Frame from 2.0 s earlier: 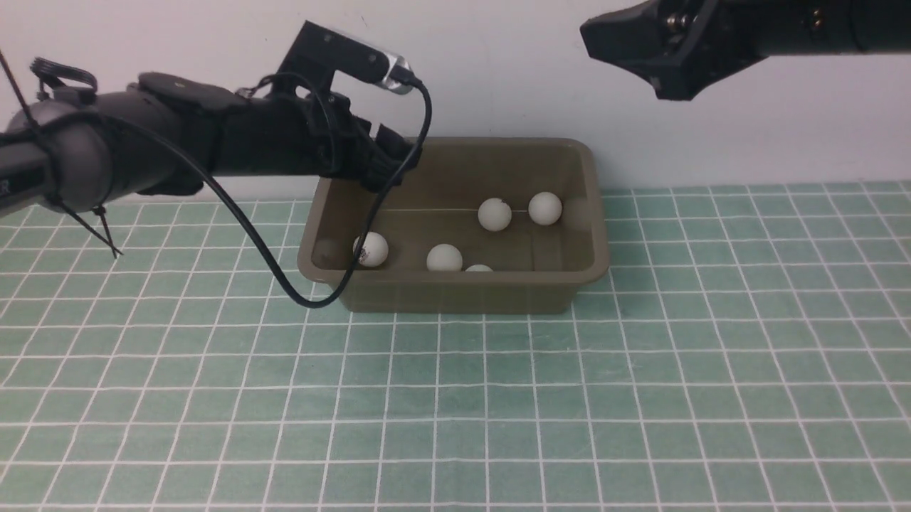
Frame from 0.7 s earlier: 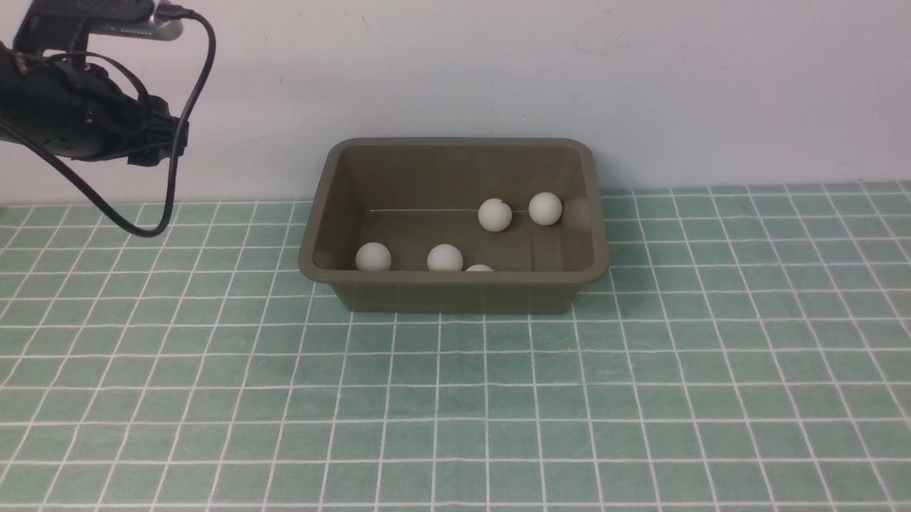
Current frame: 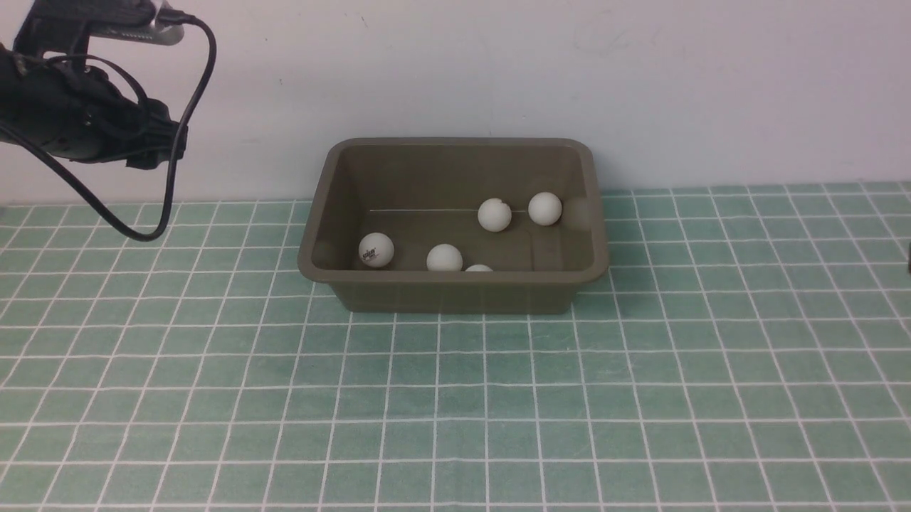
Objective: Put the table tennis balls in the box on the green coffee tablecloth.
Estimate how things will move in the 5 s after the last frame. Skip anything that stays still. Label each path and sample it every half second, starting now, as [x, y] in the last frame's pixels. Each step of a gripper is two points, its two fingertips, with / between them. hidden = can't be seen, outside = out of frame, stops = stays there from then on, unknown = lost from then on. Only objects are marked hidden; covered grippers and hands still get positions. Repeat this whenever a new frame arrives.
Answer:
robot's left gripper: [156, 142]/[197, 145] [157, 142]/[198, 145] [163, 141]/[203, 142] [168, 147]/[208, 147] [174, 157]/[213, 158] [175, 159]/[214, 161] [177, 163]/[216, 165] [207, 143]/[243, 134] [207, 122]/[242, 113] outside outside/[36, 275]
robot's right gripper: outside [894, 455]/outside [899, 489]/outside outside outside outside outside stops

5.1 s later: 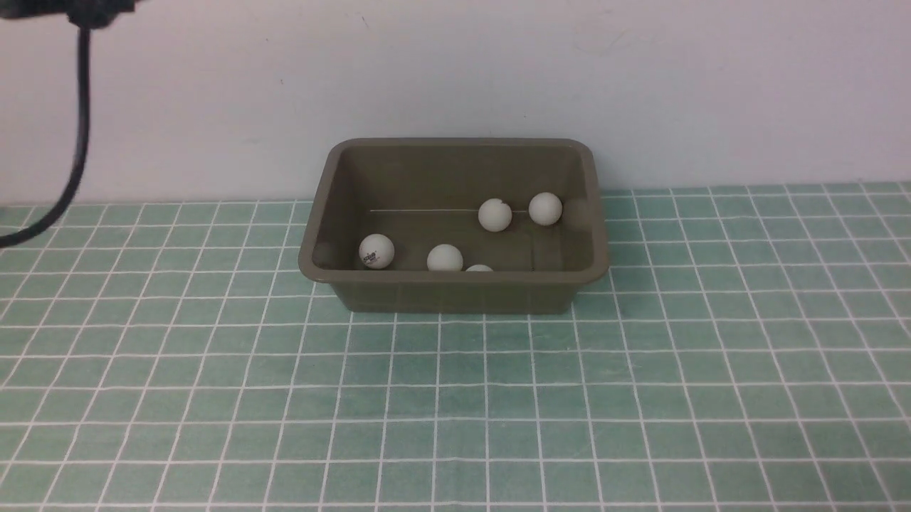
robot's left gripper: outside/[50, 336] outside/[61, 459] [7, 479]/[75, 484] outside stops

